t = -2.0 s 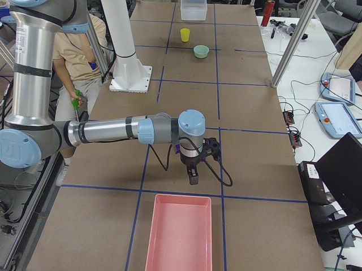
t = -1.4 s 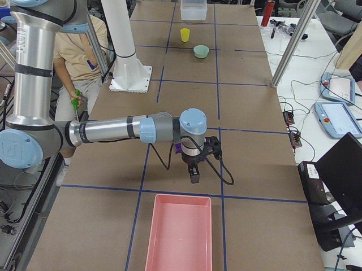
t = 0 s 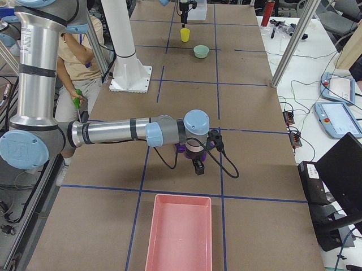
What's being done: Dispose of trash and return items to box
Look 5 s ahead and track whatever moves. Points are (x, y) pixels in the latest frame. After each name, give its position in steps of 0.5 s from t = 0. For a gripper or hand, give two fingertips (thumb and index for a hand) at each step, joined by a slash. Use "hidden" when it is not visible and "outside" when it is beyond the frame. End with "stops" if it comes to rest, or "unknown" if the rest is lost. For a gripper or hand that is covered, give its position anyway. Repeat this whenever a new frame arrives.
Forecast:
purple cloth: (193, 149) (193, 149) (193, 149) (193, 149) (193, 149) (193, 149) (193, 149) (193, 149) (194, 149) (196, 146) (199, 144)
yellow cup: (185, 35) (185, 35) (185, 34) (187, 28) (189, 21) (193, 13) (199, 2) (201, 1) (202, 1) (198, 2) (194, 4)
left gripper: (199, 175)/(203, 173) (198, 175)/(202, 174) (198, 175)/(202, 174) (198, 174)/(202, 173) (197, 173)/(202, 171) (196, 170)/(200, 167) (195, 163)/(195, 159) (193, 156)/(194, 153) (191, 150)/(193, 147) (195, 144)/(196, 142) (199, 138)/(200, 136)
right gripper: (184, 28)/(184, 25) (184, 30)/(184, 28) (185, 32)/(185, 30) (187, 25)/(187, 23) (189, 18)/(189, 15) (190, 13)/(191, 11) outside outside outside outside outside

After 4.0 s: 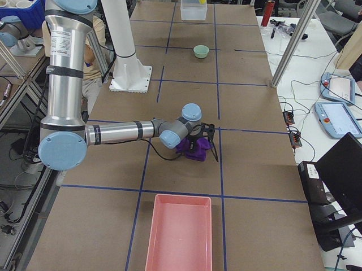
purple cloth: (193, 149) (196, 147) (199, 144) (201, 143) (202, 148) (202, 152) (193, 170) (175, 202) (172, 213) (170, 222) (168, 232)
yellow cup: (202, 1) (198, 2) (194, 3) (191, 5) (191, 6) (191, 8) (191, 8) (191, 8) hidden hidden hidden
left gripper: (191, 151)/(193, 148) (195, 145)/(196, 142) (198, 139)/(200, 136) (201, 136)/(202, 134) (200, 141)/(201, 139) (199, 147)/(201, 144) (188, 166)/(191, 164) (169, 198)/(172, 196) (167, 211)/(169, 209) (166, 223)/(168, 220) (166, 234)/(166, 231)
right gripper: outside outside outside (193, 5)/(193, 2) (193, 6)/(193, 3) (194, 6)/(194, 4) outside outside outside outside (207, 34)/(207, 32)
hand on the left: outside outside outside (77, 95)/(79, 101) (78, 95)/(79, 102) (80, 95)/(80, 102) (80, 94)/(79, 101) (79, 90)/(78, 98) (79, 93)/(79, 101) (80, 96)/(80, 104) (80, 100)/(81, 108)
hand on the right: outside outside outside (75, 89)/(74, 95) (80, 86)/(79, 91) (84, 82)/(84, 87) (85, 82)/(84, 88) (83, 86)/(82, 93) (82, 87)/(81, 94) stops

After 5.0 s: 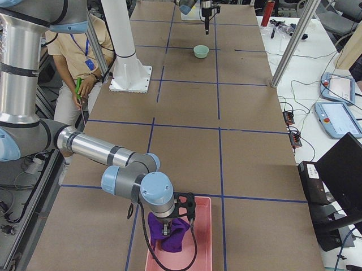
mint green bowl: (201, 51) (201, 51) (201, 51) (201, 51) (201, 42) (201, 24) (201, 6) (197, 1) (192, 1) (189, 1) (189, 2)
green-handled reacher stick: (80, 100) (80, 100) (80, 99) (83, 97) (85, 95) (84, 96) (83, 97) stops
left gripper: (166, 235)/(166, 232) (175, 231)/(175, 227) (185, 227)/(184, 222) (190, 224)/(189, 219) (194, 215)/(193, 210) (202, 196)/(201, 192) (209, 178)/(208, 174) (212, 173)/(210, 169) stops
right gripper: (207, 34)/(207, 32) (205, 41)/(205, 38) (202, 47)/(202, 44) (201, 49)/(201, 46) (201, 48)/(201, 46) outside outside outside outside outside outside
hand on the left: (80, 100)/(81, 108) (82, 100)/(82, 108) (84, 101)/(82, 108) (87, 100)/(86, 107) (89, 100)/(89, 107) (88, 100)/(88, 107) (87, 101)/(86, 108) (86, 101)/(85, 108) (84, 101)/(83, 107) (81, 99)/(81, 106) (81, 94)/(81, 101)

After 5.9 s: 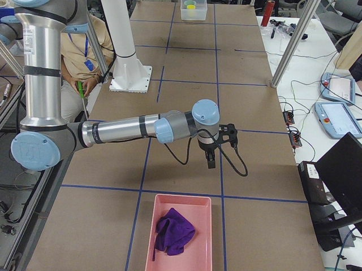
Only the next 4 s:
green-handled reacher stick: (83, 100) (82, 103) (80, 106) (80, 107) (79, 107) (79, 107) (78, 105) (78, 104) (78, 102)
left gripper: (212, 168)/(211, 165) (208, 166)/(207, 162) (204, 163)/(203, 160) (201, 167)/(201, 164) (199, 171)/(199, 167) (198, 172)/(198, 169) (199, 171)/(199, 168) stops
hand on the left: (80, 86)/(80, 93) (80, 87)/(79, 96) (80, 88)/(77, 99) (80, 89)/(77, 100) (79, 90)/(77, 101) (79, 90)/(76, 100) (78, 87)/(75, 97) stops
hand on the right: (83, 88)/(84, 96) (82, 88)/(82, 97) (81, 89)/(81, 97) (81, 89)/(81, 97) (81, 90)/(81, 97) (80, 89)/(80, 96) (79, 87)/(79, 94) (78, 85)/(78, 92) (77, 84)/(77, 91)

